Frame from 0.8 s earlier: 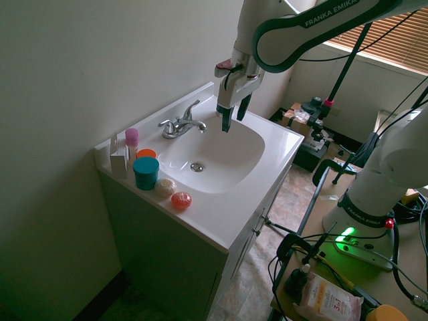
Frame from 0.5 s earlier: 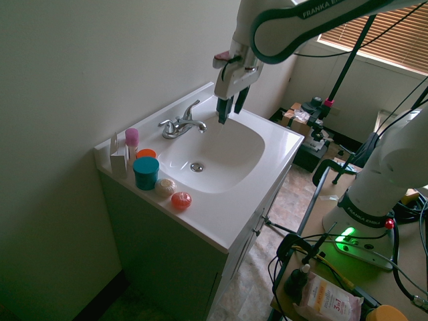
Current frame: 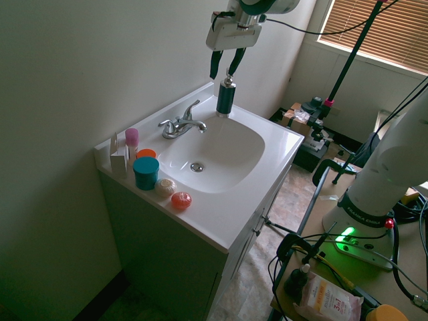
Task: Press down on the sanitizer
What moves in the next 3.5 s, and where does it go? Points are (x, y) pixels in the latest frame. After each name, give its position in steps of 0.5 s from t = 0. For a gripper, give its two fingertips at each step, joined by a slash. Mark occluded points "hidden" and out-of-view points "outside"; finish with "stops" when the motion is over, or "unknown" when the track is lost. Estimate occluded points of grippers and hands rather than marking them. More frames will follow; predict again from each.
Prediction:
robot gripper: (213, 78)/(230, 75) (220, 66)/(234, 64) (224, 67)/(234, 66) (228, 69)/(233, 68) (230, 71)/(232, 71) (229, 67)/(231, 68) (230, 70)/(233, 70) (233, 86)/(239, 84)

